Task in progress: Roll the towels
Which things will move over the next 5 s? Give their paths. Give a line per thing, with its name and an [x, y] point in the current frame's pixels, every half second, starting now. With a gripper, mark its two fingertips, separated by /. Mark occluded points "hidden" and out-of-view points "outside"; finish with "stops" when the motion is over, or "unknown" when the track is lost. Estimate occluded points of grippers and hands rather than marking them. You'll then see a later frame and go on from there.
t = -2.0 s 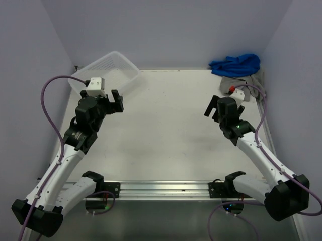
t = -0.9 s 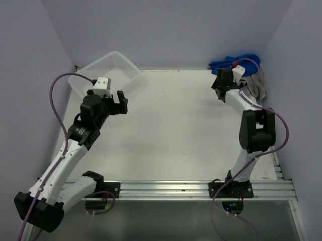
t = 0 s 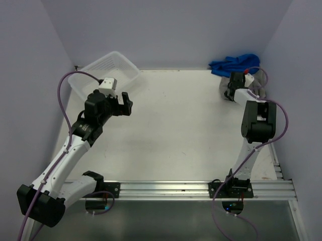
grey towel: [243, 88] [242, 91] [244, 87] [241, 86] [229, 99] [208, 123] [207, 124] [207, 124] [207, 123] [204, 123] [184, 125]
blue towel: [236, 66] [222, 78] [216, 99] [211, 94] [206, 95] [205, 97] [205, 97] [205, 97] [206, 97] [208, 96] [207, 93]
robot's left gripper: [114, 100]/[132, 102] [114, 100]/[132, 102] [114, 100]/[132, 102] [114, 100]/[132, 103] [115, 100]/[133, 103] [111, 99]/[130, 101] [140, 112]/[155, 117] [159, 129]/[170, 133] [164, 134]/[167, 135] [160, 136]/[160, 136] [137, 134]/[137, 134]
robot's right gripper: [231, 96]/[231, 96] [240, 81]/[240, 82] [253, 47]/[254, 47] [248, 51]/[248, 51] [211, 88]/[211, 88] [166, 113]/[174, 111] [187, 85]/[197, 86] [185, 92]/[195, 92] [193, 95]/[195, 95] [200, 91]/[200, 91] [215, 74]/[215, 74]

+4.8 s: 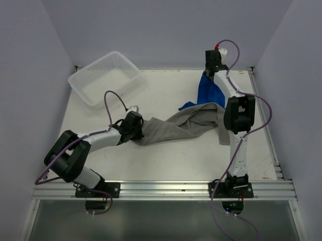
blue towel: [208, 94] [203, 90] [213, 89] [223, 87] [231, 86] stops
robot's left gripper: [142, 135]/[142, 135] [125, 135]/[125, 135] [123, 136]/[123, 136] [127, 135]/[133, 133] [124, 128]/[134, 126] [127, 126]/[137, 125] [134, 114]/[144, 112] [139, 122]/[148, 120] [136, 121]/[144, 118] [136, 120]/[144, 117] [137, 119]/[141, 118]
robot's right gripper: [212, 75]/[212, 75] [222, 60]/[222, 60] [248, 27]/[249, 28] [239, 35]/[259, 42] [204, 79]/[221, 84] [200, 137]/[211, 137] [204, 144]/[210, 144] [203, 145]/[209, 145] stops

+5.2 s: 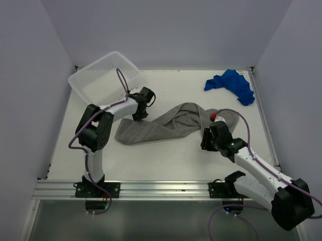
grey towel: [181, 124] [179, 124] [177, 122] [173, 120] [173, 120] [176, 120] [177, 121] [179, 123] stops
robot's left gripper: [137, 119]/[140, 118] [138, 115]/[138, 115] [134, 101]/[134, 101] [126, 104]/[126, 104] [123, 102]/[123, 102] [110, 107]/[110, 107] [99, 107]/[99, 107] [106, 108]/[106, 108] [111, 112]/[111, 112] stops
robot's right gripper: [201, 144]/[207, 145] [201, 144]/[207, 145] [202, 144]/[212, 145] [201, 143]/[208, 144] [204, 141]/[204, 141] [219, 96]/[220, 96] [227, 90]/[227, 90] [224, 89]/[232, 94] [226, 107]/[235, 113] [229, 132]/[236, 138] [230, 133]/[235, 138]

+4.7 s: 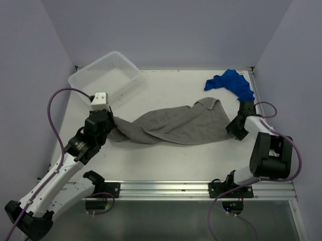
grey towel: [180, 124] [180, 125] [177, 123] [171, 113] [172, 117] [173, 124] [172, 128] [170, 132] [169, 132] [169, 130] [169, 128]
robot's left gripper: [111, 112]/[111, 112] [111, 112]/[111, 112] [110, 112]/[110, 112] [106, 99]/[106, 99] [98, 89]/[98, 89] [99, 116]/[99, 116] [104, 130]/[104, 130] [104, 134]/[104, 134] [105, 127]/[105, 127] [103, 119]/[103, 119] [101, 117]/[101, 117]
robot's right gripper: [229, 132]/[235, 138] [232, 135]/[233, 136] [242, 116]/[242, 116] [248, 94]/[248, 95] [255, 89]/[255, 89] [248, 116]/[248, 117] [239, 136]/[239, 136] [241, 133]/[241, 133] [243, 124]/[243, 125] [238, 116]/[238, 116] [236, 112]/[237, 112]

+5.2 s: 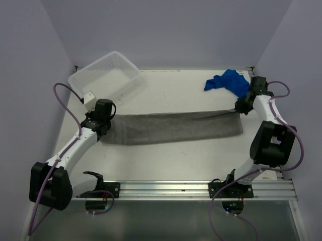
robot's left gripper: [101, 117]/[101, 117] [104, 115]/[104, 115] [100, 118]/[111, 112] [100, 109]/[116, 102] [105, 119]/[119, 112] [109, 122]/[119, 117] [110, 121]/[114, 119] [109, 126]/[113, 124] [111, 126]/[111, 126] [110, 124]/[110, 124] [109, 116]/[109, 116]
robot's right gripper: [237, 110]/[237, 110] [232, 110]/[236, 115] [230, 105]/[238, 115] [230, 113]/[239, 121] [229, 114]/[234, 118] [220, 119]/[223, 121] stops

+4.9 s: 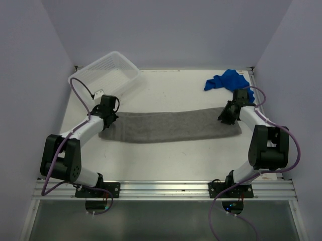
grey towel: [170, 126] [169, 125] [169, 125] [169, 125] [169, 125] [169, 125] [169, 126] [168, 126] [164, 125] [154, 125] [149, 125]
robot's left gripper: [110, 118]/[110, 118] [108, 120]/[111, 118] [104, 112]/[116, 106] [103, 95]/[119, 91] [103, 99]/[119, 97] [101, 100]/[119, 97] [101, 99]/[119, 97] [101, 99]/[119, 96] [101, 98]/[118, 96] [96, 98]/[114, 94] [96, 98]/[114, 94]
robot's right gripper: [219, 119]/[222, 121] [219, 119]/[223, 121] [232, 118]/[239, 122] [232, 122]/[240, 126] [232, 122]/[237, 125] [232, 123]/[233, 123] [238, 121]/[239, 121] [240, 109]/[241, 109] [198, 102]/[199, 102] [155, 99]/[156, 99] [136, 106]/[138, 106]

